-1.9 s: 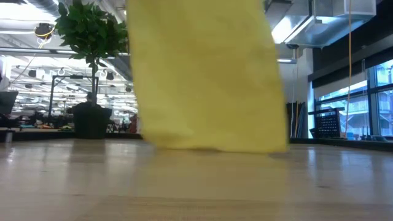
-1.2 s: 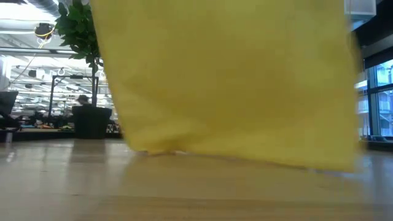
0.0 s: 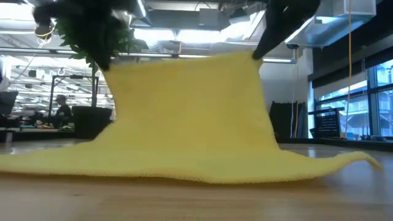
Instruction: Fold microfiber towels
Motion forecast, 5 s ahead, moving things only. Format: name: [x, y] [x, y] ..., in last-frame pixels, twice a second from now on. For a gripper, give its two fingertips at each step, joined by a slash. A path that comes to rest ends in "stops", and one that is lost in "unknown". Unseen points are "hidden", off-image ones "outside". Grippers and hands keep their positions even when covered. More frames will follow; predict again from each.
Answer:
yellow microfiber towel: [190, 132] [197, 135] [205, 131] [206, 127] [207, 124] [204, 123] [201, 122] [203, 130] [206, 139] [208, 147] [209, 151]
robot's left gripper: [106, 68]/[106, 68] [131, 97]/[131, 97] [150, 89]/[150, 89] [148, 82]/[148, 82] [127, 81]/[127, 81] [96, 84]/[96, 84] [89, 84]/[89, 84] [84, 117]/[84, 117] [85, 107]/[70, 106] [130, 104]/[123, 105] [138, 128]/[136, 128]
robot's right gripper: [258, 57]/[258, 57] [259, 97]/[259, 97] [252, 81]/[252, 81] [263, 80]/[263, 80] [282, 92]/[282, 92] [304, 101]/[304, 101] [300, 71]/[300, 71] [327, 111]/[326, 111] [372, 113]/[351, 118] [303, 102]/[293, 105] [279, 126]/[278, 126]

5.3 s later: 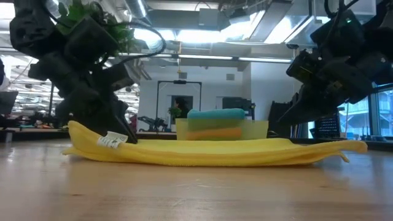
yellow microfiber towel: [209, 151] [212, 151] [213, 154] [212, 156] [212, 156] [201, 155] [198, 155] stops
robot's left gripper: [136, 142]/[133, 143] [140, 147]/[138, 148] [119, 151]/[113, 150] [138, 114]/[131, 114] [148, 131]/[144, 132] [123, 142]/[117, 143] [119, 140]/[112, 141] [117, 127]/[107, 127] [100, 131]/[85, 137] [111, 153]/[93, 164] [112, 154]/[92, 167]
robot's right gripper: [277, 125]/[277, 125] [278, 141]/[278, 141] [268, 143]/[268, 143] [254, 107]/[253, 108] [339, 130]/[337, 131] [328, 160]/[327, 160] [277, 145]/[277, 145] [258, 109]/[258, 109] [273, 103]/[273, 104] [273, 103]/[272, 103] [274, 96]/[274, 96]

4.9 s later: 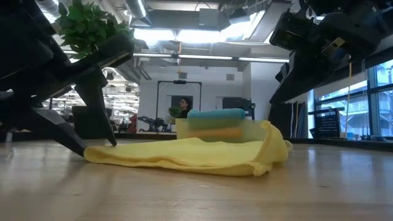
yellow microfiber towel: [196, 156] [199, 156] [198, 157] [199, 157] [210, 154] [214, 152] [216, 153] [215, 147] [212, 138] [216, 141] [218, 138]
robot's left gripper: [111, 149]/[92, 162] [114, 156]/[95, 170] [113, 158]/[98, 169] [108, 165]/[107, 165] [130, 143]/[130, 143] [142, 142]/[141, 142] [147, 141]/[147, 141] [151, 136]/[151, 136] [160, 98]/[160, 98] [172, 109]/[172, 109] [179, 111]/[179, 111]
robot's right gripper: [273, 103]/[272, 103] [296, 105]/[286, 107] [293, 180]/[247, 150] [275, 193]/[243, 156] [289, 186]/[262, 150] [290, 168]/[272, 137] [303, 181]/[282, 152] [300, 188]/[275, 150] [304, 167]/[282, 131] [259, 111]/[251, 95] [228, 106]/[223, 103]

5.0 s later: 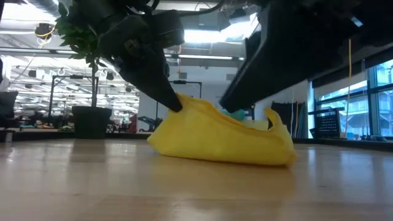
yellow microfiber towel: [218, 138] [221, 135] [224, 134] [225, 134] [225, 131] [223, 125] [211, 124] [205, 130] [207, 131] [202, 136] [200, 139]
robot's left gripper: [179, 111]/[179, 111] [180, 112]/[180, 112] [176, 115]/[176, 115] [163, 122]/[163, 122] [135, 120]/[135, 120] [137, 82]/[137, 82] [150, 96]/[150, 96] [160, 108]/[160, 108] [162, 124]/[162, 124] [164, 127]/[164, 127] [163, 128]/[163, 128]
robot's right gripper: [228, 106]/[223, 103] [257, 152]/[250, 139] [287, 158]/[279, 147] [294, 153]/[291, 150] [297, 150]/[296, 150] [311, 125]/[311, 125] [280, 121]/[280, 121] [248, 127]/[248, 127] [256, 123]/[256, 123] [243, 135]/[243, 135] [235, 133]/[236, 133]

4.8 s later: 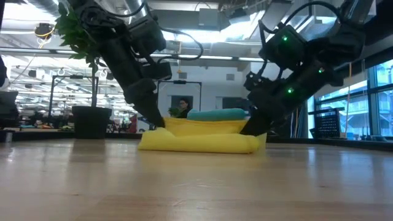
yellow microfiber towel: [200, 138] [200, 140] [200, 142] [199, 142] [195, 142] [194, 142] [191, 144] [190, 144] [190, 145] [191, 145] [194, 142]
robot's left gripper: [163, 128]/[163, 128] [161, 118]/[162, 119] [182, 90]/[183, 89] [178, 138]/[179, 139] [180, 125]/[182, 126] [167, 131]/[168, 132] [159, 130]/[160, 131] [164, 133]/[165, 134] [153, 140]/[155, 142] [167, 106]/[167, 107] [167, 104]/[165, 104]
robot's right gripper: [239, 139]/[239, 139] [235, 120]/[238, 122] [229, 97]/[230, 100] [220, 130]/[221, 131] [223, 147]/[224, 147] [224, 149]/[224, 149] [226, 154]/[226, 154] [227, 154]/[227, 154] [227, 155]/[227, 155] [223, 141]/[223, 141] [221, 124]/[221, 124]

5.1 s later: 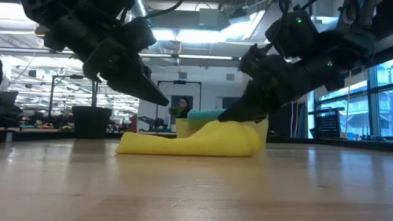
yellow microfiber towel: [195, 142] [193, 144] [193, 145] [192, 145] [191, 144] [183, 144] [174, 144] [172, 144] [170, 145] [173, 145] [175, 145]
robot's left gripper: [167, 104]/[165, 104] [167, 104]/[166, 104] [167, 105]/[166, 105] [147, 127]/[147, 129] [142, 136]/[142, 137] [124, 137]/[121, 138] [131, 120]/[130, 122] [113, 149]/[111, 152] [114, 149]/[109, 150] [115, 134]/[107, 135] [147, 111]/[143, 113]
robot's right gripper: [220, 121]/[220, 121] [226, 131]/[227, 131] [225, 98]/[223, 103] [246, 124]/[243, 126] [241, 156]/[241, 156] [240, 157]/[240, 157] [225, 145]/[227, 144] [235, 147]/[236, 146] [242, 126]/[240, 126] [248, 124]/[232, 112] [214, 125]/[214, 117]

